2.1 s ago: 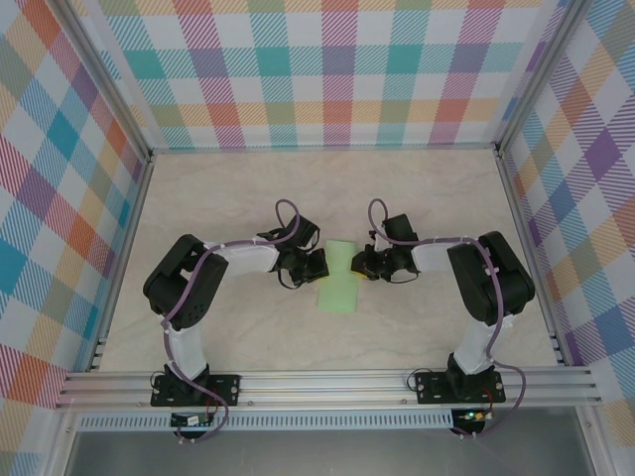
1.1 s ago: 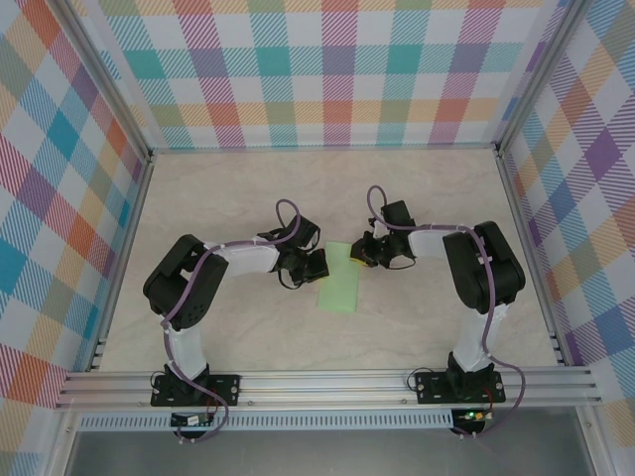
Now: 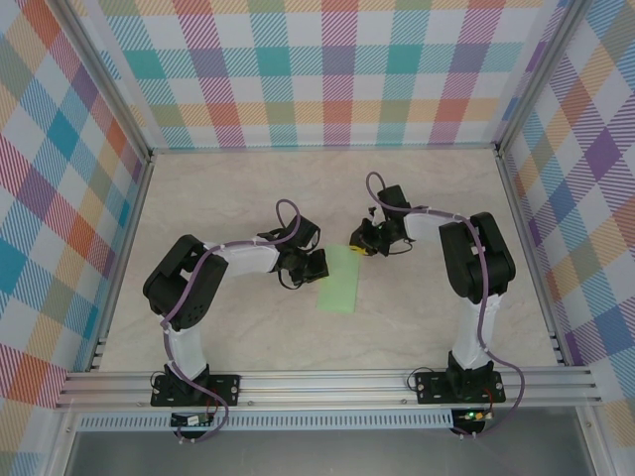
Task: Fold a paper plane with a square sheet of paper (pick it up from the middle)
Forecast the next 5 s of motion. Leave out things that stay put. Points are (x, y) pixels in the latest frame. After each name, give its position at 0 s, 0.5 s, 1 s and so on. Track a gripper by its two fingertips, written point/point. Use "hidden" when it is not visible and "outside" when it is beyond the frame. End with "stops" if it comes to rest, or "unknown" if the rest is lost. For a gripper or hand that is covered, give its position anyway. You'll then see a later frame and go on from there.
robot's right gripper: (350, 246)/(353, 248) (346, 236)/(350, 238) (350, 251)/(352, 253) (350, 245)/(352, 247) (351, 247)/(354, 249) (350, 247)/(353, 248) (348, 249)/(351, 251) (347, 277)/(350, 279) (347, 297)/(350, 298) (347, 297)/(350, 299) (349, 308)/(352, 309)

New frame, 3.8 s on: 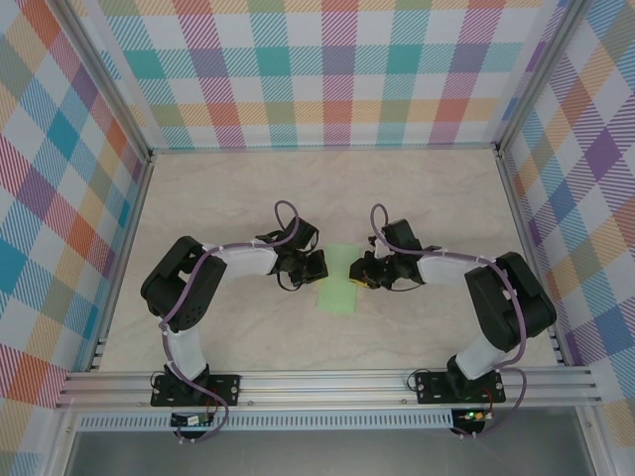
robot's left gripper: (324, 277)/(324, 277) (324, 277)/(324, 277) (324, 277)/(324, 277) (324, 277)/(324, 277) (323, 277)/(323, 277) (323, 277)/(323, 277) (315, 280)/(319, 279) (303, 283)/(315, 276) stops
robot's right gripper: (348, 278)/(351, 280) (348, 300)/(351, 302) (346, 304)/(350, 306) (347, 287)/(351, 289) (353, 248)/(356, 250) (348, 248)/(351, 250) (350, 244)/(356, 247) (356, 281)/(367, 287) (351, 281)/(368, 289) (345, 282)/(360, 288) (346, 282)/(360, 289)

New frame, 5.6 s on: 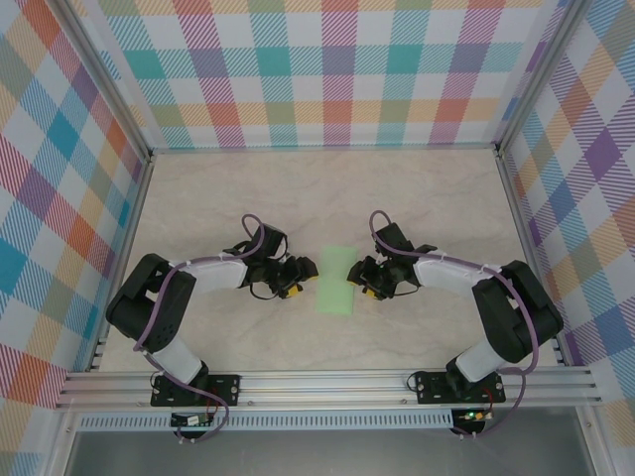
robot's left gripper: (302, 288)/(316, 276) (304, 287)/(318, 275) (305, 286)/(319, 274) (305, 285)/(320, 274) (305, 285)/(320, 274) (307, 284)/(321, 273) (310, 282)/(325, 271) (312, 288)/(328, 277) (310, 297)/(325, 285) (312, 301)/(327, 290) (317, 301)/(329, 292)
robot's right gripper: (350, 282)/(363, 290) (350, 282)/(363, 290) (348, 281)/(359, 289) (348, 283)/(359, 291) (347, 282)/(357, 289) (341, 281)/(349, 287) (346, 286)/(355, 291) stops

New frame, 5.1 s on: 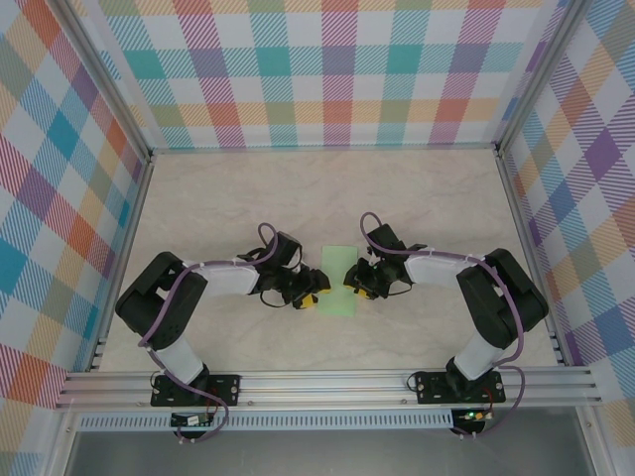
robot's left gripper: (318, 301)/(330, 291) (322, 296)/(333, 288) (325, 287)/(334, 279) (326, 283)/(331, 279) (328, 281)/(332, 277) (328, 281)/(332, 277) (328, 280)/(332, 276) (316, 280)/(329, 269) (305, 278)/(312, 273) (319, 304)/(324, 302) (322, 297)/(333, 293)
robot's right gripper: (346, 286)/(355, 291) (346, 286)/(355, 291) (347, 284)/(357, 290) (340, 283)/(359, 287) (313, 309)/(335, 299) (320, 305)/(334, 298) (328, 301)/(334, 299) (341, 300)/(341, 300) (347, 289)/(347, 289) (348, 286)/(348, 286) (337, 298)/(349, 297)

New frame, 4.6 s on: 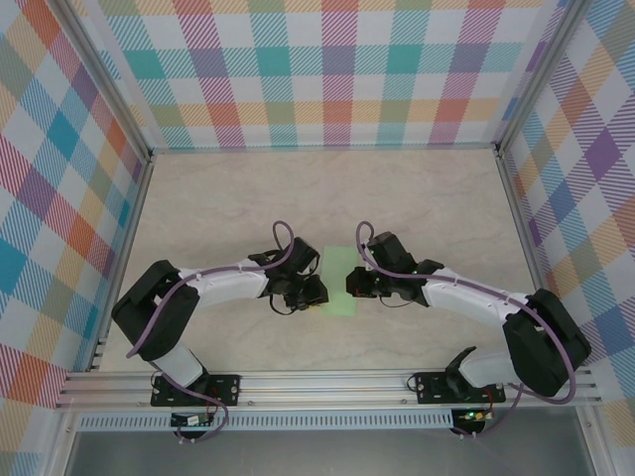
robot's left gripper: (320, 303)/(325, 302) (322, 295)/(333, 290) (322, 286)/(334, 280) (327, 285)/(335, 279) (328, 284)/(337, 278) (328, 284)/(337, 277) (328, 281)/(337, 275) (307, 279)/(325, 267) (311, 292)/(321, 288) (321, 306)/(328, 304) (319, 307)/(324, 306)
robot's right gripper: (347, 286)/(348, 286) (334, 302)/(348, 301) (328, 305)/(347, 299) (315, 309)/(335, 299) (317, 306)/(336, 296) (321, 304)/(337, 296) (334, 298)/(334, 298) (344, 297)/(344, 297) (346, 289)/(347, 289) stops

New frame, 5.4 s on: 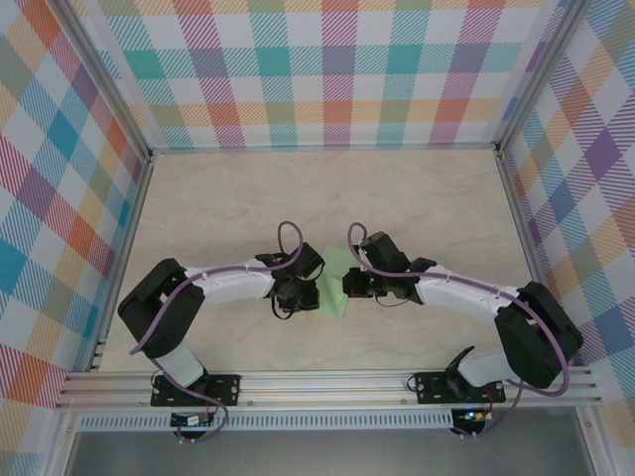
robot's left gripper: (308, 306)/(313, 306) (306, 307)/(312, 306) (306, 307)/(312, 306) (306, 307)/(312, 306) (306, 307)/(312, 306) (306, 307)/(312, 306) (306, 307)/(312, 306) (312, 297)/(314, 297) (327, 273)/(327, 273) (330, 277)/(330, 277) (329, 282)/(329, 282)

